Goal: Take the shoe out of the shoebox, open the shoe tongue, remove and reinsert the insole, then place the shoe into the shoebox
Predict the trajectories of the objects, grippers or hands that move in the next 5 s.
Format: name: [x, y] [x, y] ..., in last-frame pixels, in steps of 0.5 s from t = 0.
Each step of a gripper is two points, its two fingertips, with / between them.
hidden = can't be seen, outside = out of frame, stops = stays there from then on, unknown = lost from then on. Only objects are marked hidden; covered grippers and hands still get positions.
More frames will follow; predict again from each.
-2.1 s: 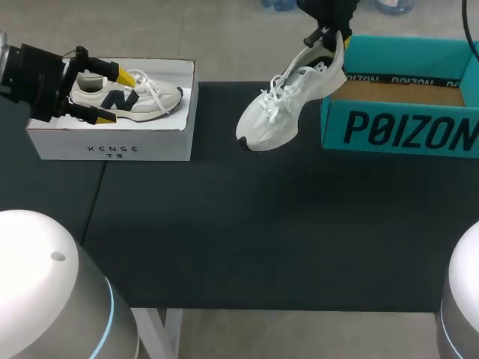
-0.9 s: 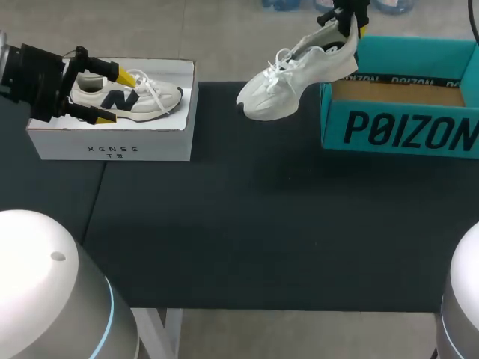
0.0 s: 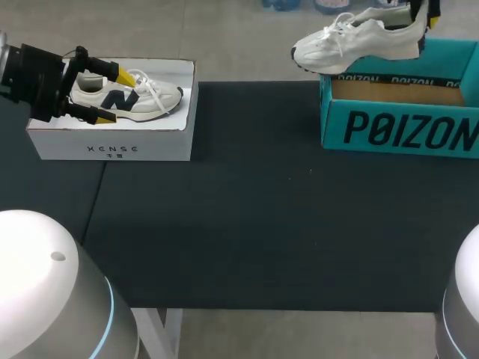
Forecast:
white sneaker: [361, 41] [392, 44] [399, 43] [403, 65] [406, 86] [407, 103] [406, 114] [407, 116] [411, 119] stops
robot's right gripper: [421, 29]/[427, 28] [454, 37]/[460, 36] [461, 36]/[467, 35] [472, 60]/[478, 59] [467, 84]/[473, 83] [465, 103]/[471, 102] [464, 112]/[469, 111] [464, 118]/[470, 117] [470, 121]/[476, 120] [467, 123]/[473, 122] [458, 115]/outside

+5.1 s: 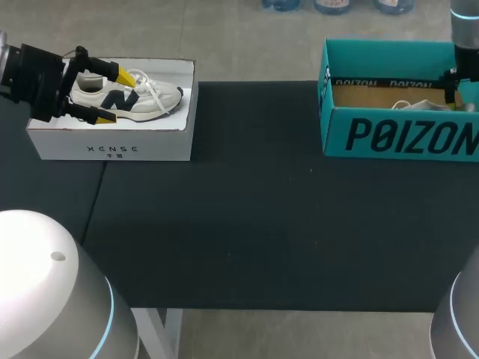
robot's left gripper: [133, 86]/[117, 118] [133, 86]/[117, 118] [133, 86]/[117, 118] [93, 56]/[66, 76] [82, 48]/[46, 51] [84, 47]/[45, 42] [66, 62]/[28, 55] [74, 68]/[39, 62] [75, 72]/[51, 70] [76, 77]/[61, 76] [77, 82]/[61, 81]
robot's right gripper: [455, 110]/outside [453, 77]/outside [459, 68]/outside stops

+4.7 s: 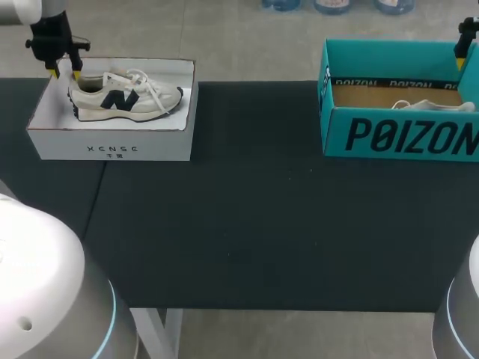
white sneaker with black N logo: [124, 96] [124, 96] [124, 96] [123, 97] [121, 95] [119, 76] [134, 53] [154, 62] [179, 96] [204, 136] [228, 167]
robot's left gripper: [76, 78]/[60, 78] [78, 84]/[63, 83] [82, 91]/[66, 90] [82, 97]/[65, 96] [76, 101]/[71, 101] [73, 83]/[69, 83] [81, 54]/[76, 54] [94, 63]/[88, 63] [116, 98]/[109, 97] [134, 130]/[128, 128] [161, 162]/[155, 161]

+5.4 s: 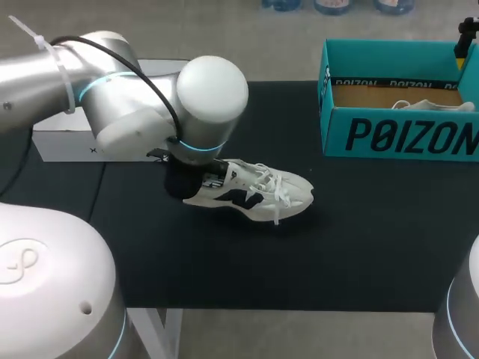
white sneaker with black N logo: [246, 191] [250, 193] [249, 199] stops
robot's left gripper: [182, 177]/[176, 175] [188, 188]/[182, 187] [190, 199]/[184, 198] [207, 183]/[172, 179] [190, 151]/[152, 163] [177, 133]/[144, 155] [164, 138]/[140, 171] [162, 140]/[153, 174] [169, 155]/[163, 186] [167, 166]/[162, 198] [168, 164]/[167, 194]

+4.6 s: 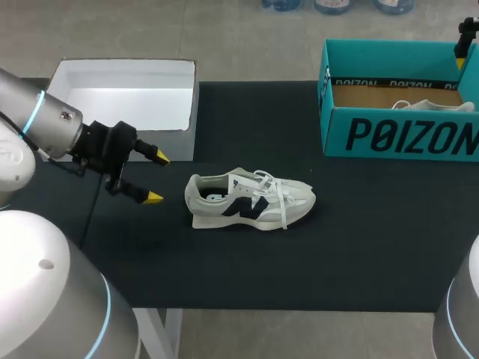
robot's left gripper: [166, 166]/[161, 198] [169, 170]/[168, 200] [180, 177]/[176, 206] [189, 184]/[190, 213] [197, 191]/[199, 219] [203, 192]/[205, 219] [207, 191]/[208, 214] stops
robot's right gripper: [459, 68]/outside [459, 68]/outside [459, 68]/outside [459, 68]/outside [459, 68]/outside [459, 68]/outside [459, 68]/outside [459, 68]/outside [409, 81]/[448, 84] [357, 127]/[396, 129] [348, 136]/[386, 137]

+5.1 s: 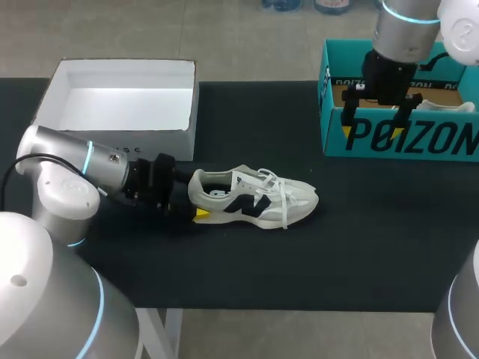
robot's right gripper: [348, 136]/[386, 137] [312, 140]/[352, 148] [265, 158]/[305, 164] [234, 176]/[274, 180] [225, 186]/[261, 187] [239, 185]/[258, 186] [248, 176]/[260, 177] [263, 172]/[264, 172] [289, 171]/[290, 171] [296, 180]/[299, 180] [272, 165]/[304, 165]

